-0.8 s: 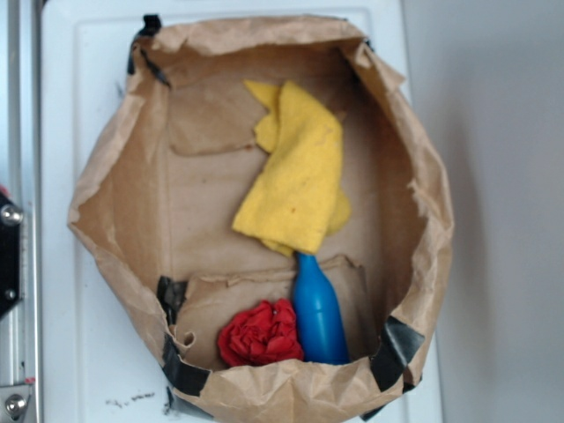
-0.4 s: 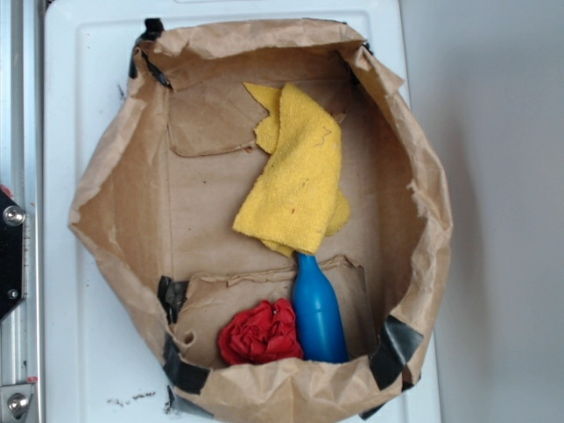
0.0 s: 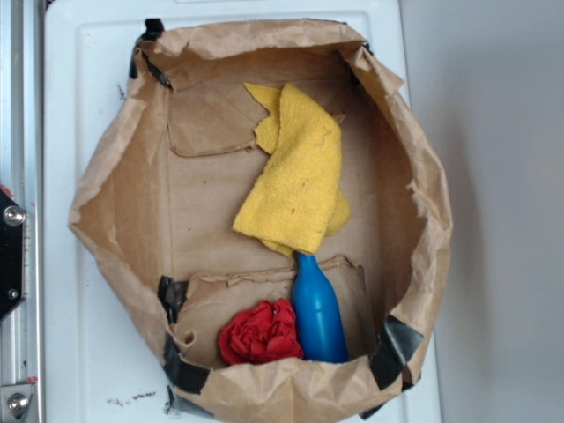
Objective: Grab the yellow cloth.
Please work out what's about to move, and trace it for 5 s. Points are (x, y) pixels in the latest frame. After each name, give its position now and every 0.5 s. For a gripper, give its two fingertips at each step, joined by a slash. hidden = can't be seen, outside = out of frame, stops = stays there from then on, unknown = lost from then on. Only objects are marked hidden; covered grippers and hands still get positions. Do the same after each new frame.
black robot gripper: outside outside outside outside (266, 315)/(213, 228) (305, 289)/(249, 205) (347, 252)/(283, 175) (326, 228)/(256, 159) (286, 208)/(212, 146) (298, 199)/(229, 148) (334, 211)/(266, 162)

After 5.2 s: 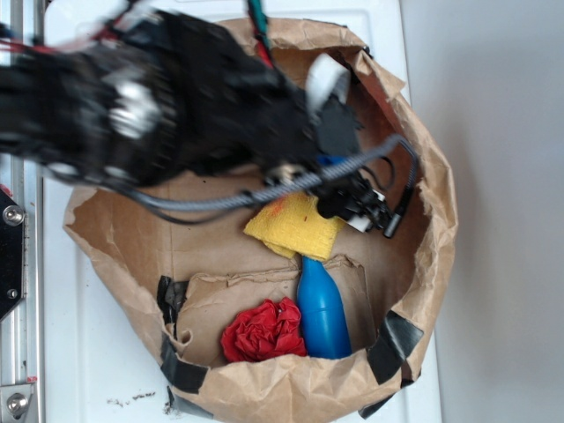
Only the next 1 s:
yellow cloth: (305, 181) (298, 185) (290, 190)
black robot gripper: (347, 218)/(279, 167) (331, 214)/(279, 172) (316, 210)/(279, 176)

